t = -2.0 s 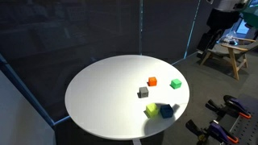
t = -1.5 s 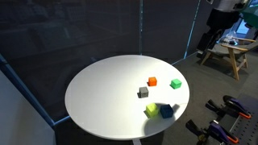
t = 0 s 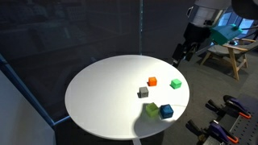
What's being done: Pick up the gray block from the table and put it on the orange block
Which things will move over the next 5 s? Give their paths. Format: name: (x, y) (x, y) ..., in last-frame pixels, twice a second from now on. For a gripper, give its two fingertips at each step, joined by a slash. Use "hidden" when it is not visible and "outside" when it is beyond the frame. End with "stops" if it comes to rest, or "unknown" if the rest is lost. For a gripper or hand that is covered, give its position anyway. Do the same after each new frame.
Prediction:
gripper: (186, 61)/(175, 67) (176, 66)/(163, 71) (168, 67)/(155, 71) (163, 64)/(150, 67) (160, 66)/(147, 68) (157, 70)/(145, 73) (156, 74)/(144, 77) (156, 76)/(144, 78) (154, 77)/(142, 79) stops

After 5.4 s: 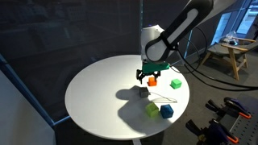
gray block: (144, 92) (144, 92) (144, 92) (144, 92) (144, 92) (144, 92) (144, 92) (146, 92) (146, 91) (145, 89) (145, 86)
gripper: (155, 81)/(142, 83) (152, 82)/(139, 84) (151, 84)/(139, 86) (152, 85)/(140, 87) (152, 86)/(140, 88) (152, 88)/(140, 90) (151, 89)/(141, 91) (149, 90)/(143, 91) (150, 90)/(144, 91) (149, 87)/(142, 88) (149, 84)/(142, 85)

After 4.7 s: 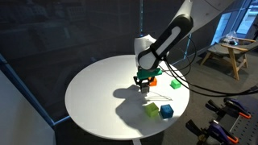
gray block: (145, 88) (146, 85) (149, 81) (151, 81) (152, 80) (154, 79) (154, 79) (154, 77) (155, 73) (158, 70) (160, 68)
gripper: (148, 86)/(142, 87) (150, 83)/(143, 84) (153, 79)/(146, 81) (157, 77)/(149, 78) (158, 77)/(151, 78) (158, 77)/(151, 78) (158, 77)/(150, 78) (158, 76)/(150, 77) (159, 71)/(151, 72) (162, 68)/(154, 69) (164, 67)/(156, 67)

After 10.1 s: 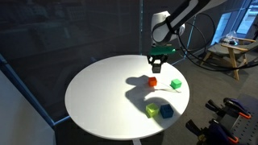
gray block: (156, 68) (156, 70) (155, 71) (155, 72) (155, 73) (155, 74) (154, 74) stops
gripper: (160, 67)/(153, 68) (159, 69)/(152, 69) (159, 70)/(152, 71) (159, 71)/(152, 72) (159, 72)/(152, 73) (159, 72)/(152, 73) (158, 72)/(151, 73) (158, 73)/(151, 74) (159, 73)/(150, 73) (160, 71)/(149, 73) (159, 69)/(148, 70)

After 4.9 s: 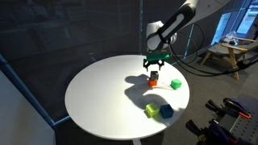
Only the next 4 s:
gripper: (159, 70)/(148, 71) (159, 67)/(148, 68) (163, 66)/(151, 67) (167, 65)/(155, 67) (169, 64)/(157, 66) (169, 58)/(156, 60) (171, 55)/(158, 57) (177, 52)/(165, 55) (181, 50)/(170, 53)

